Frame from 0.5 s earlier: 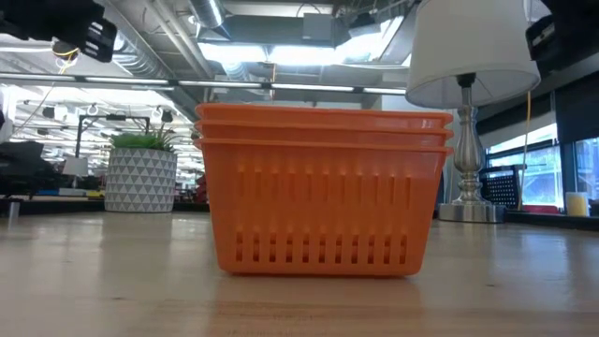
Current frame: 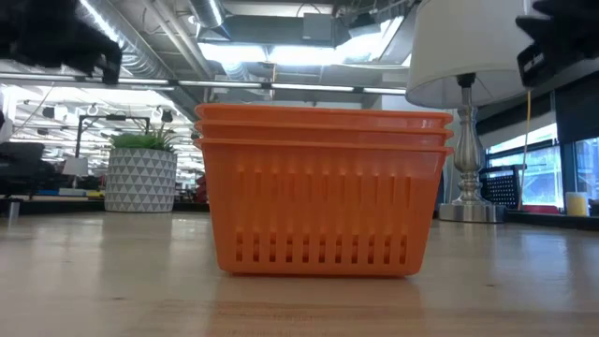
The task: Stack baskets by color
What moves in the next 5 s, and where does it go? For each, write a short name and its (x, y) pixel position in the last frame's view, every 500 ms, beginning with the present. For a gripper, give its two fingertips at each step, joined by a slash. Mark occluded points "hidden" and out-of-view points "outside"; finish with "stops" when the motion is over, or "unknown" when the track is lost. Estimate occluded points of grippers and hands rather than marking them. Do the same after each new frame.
left gripper: (114, 82)/(92, 75) (118, 89)/(97, 83) (121, 96)/(103, 92) stops
right gripper: (525, 86)/(536, 82) (529, 100)/(541, 96) (533, 114)/(546, 110) (551, 132)/(564, 128) (562, 140)/(574, 136) stops

